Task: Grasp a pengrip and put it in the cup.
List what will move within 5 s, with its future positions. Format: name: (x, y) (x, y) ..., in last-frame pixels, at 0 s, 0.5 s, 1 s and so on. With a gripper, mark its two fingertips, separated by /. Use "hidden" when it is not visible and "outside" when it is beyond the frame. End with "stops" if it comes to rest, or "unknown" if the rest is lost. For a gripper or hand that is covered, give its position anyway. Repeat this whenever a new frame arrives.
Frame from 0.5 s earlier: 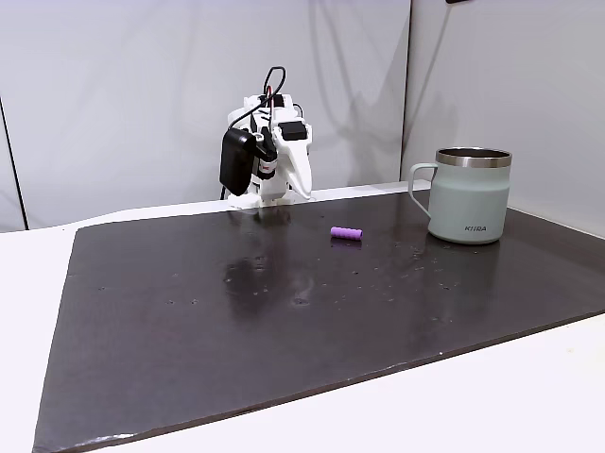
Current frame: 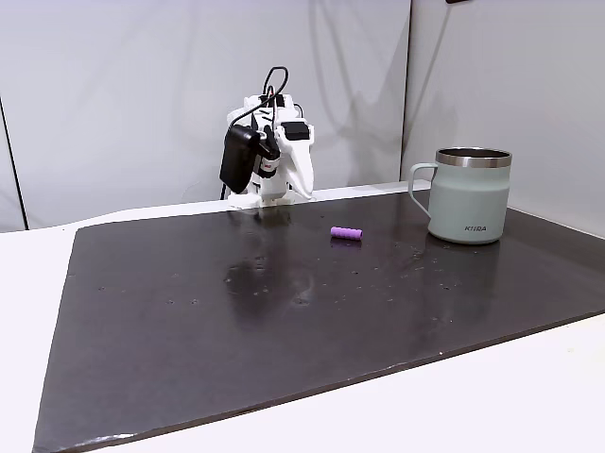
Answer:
purple pen grip: (346, 233) (346, 233) (346, 233) (346, 233) (346, 233) (346, 233) (346, 233) (348, 214) (350, 190) (372, 141) (433, 96)
white robot gripper: (308, 196)/(311, 196) (311, 176)/(326, 174) (315, 156)/(342, 152) (320, 155)/(350, 150) (330, 184)/(349, 179) (339, 217)/(353, 210) (341, 238)/(353, 229) (345, 222)/(356, 214) (350, 198)/(360, 192) (374, 148)/(382, 143) (433, 102)/(442, 95)

